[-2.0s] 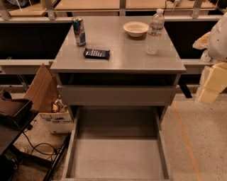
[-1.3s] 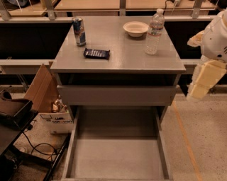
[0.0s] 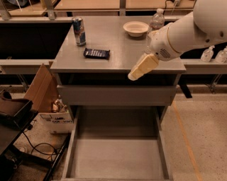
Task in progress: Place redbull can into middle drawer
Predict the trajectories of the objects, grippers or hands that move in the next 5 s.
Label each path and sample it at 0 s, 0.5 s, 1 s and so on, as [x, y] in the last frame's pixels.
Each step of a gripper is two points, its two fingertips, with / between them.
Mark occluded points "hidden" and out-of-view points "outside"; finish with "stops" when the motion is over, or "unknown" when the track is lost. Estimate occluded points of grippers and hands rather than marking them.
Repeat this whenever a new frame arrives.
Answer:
robot gripper with yellow fingers: [131, 77]/[148, 35] [130, 76]/[148, 34] [124, 68]/[142, 31] [115, 56]/[133, 29] [106, 44]/[124, 26] [97, 36]/[118, 19] [88, 31]/[112, 13] [80, 29]/[105, 13] [73, 29]/[94, 16] [67, 29]/[77, 20] [61, 26]/[72, 19]

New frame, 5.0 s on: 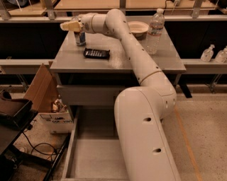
blue and silver Red Bull can: [79, 31] [77, 30] [75, 28] [73, 22] [79, 9] [85, 6] [82, 22] [92, 65] [105, 96] [113, 111] [109, 111]
robot gripper with yellow fingers: [61, 26]/[72, 19] [61, 23]/[70, 17] [61, 20]/[68, 14] [60, 12]/[66, 7] outside outside [68, 2]/[78, 0] [81, 49]/[91, 45] [96, 82]/[106, 77] [105, 99]/[115, 93] [100, 99]/[110, 93]

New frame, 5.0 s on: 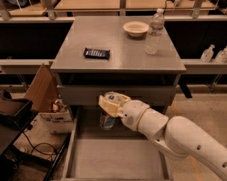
blue and silver Red Bull can: [109, 111] [95, 117] [87, 124] [83, 131] [79, 135] [78, 140] [80, 141] [85, 139] [90, 142] [93, 143] [93, 143]
robot gripper with yellow fingers: [100, 99]/[110, 93] [85, 110]/[93, 101] [76, 120]/[84, 110] [73, 128]/[80, 118] [69, 132]/[76, 121] [68, 137]/[75, 127] [72, 140]/[78, 129] [77, 138]/[82, 128] [81, 141]/[86, 130] [84, 143]/[88, 132] [84, 143]/[88, 132]

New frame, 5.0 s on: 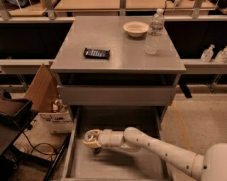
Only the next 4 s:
robot gripper with yellow fingers: [84, 143]/[88, 132] [84, 148]/[90, 129] [83, 153]/[93, 127] [88, 154]/[98, 122] [104, 149]/[107, 114] [114, 147]/[113, 109] [115, 150]/[112, 112] [130, 150]/[124, 108] [150, 154]/[140, 106]

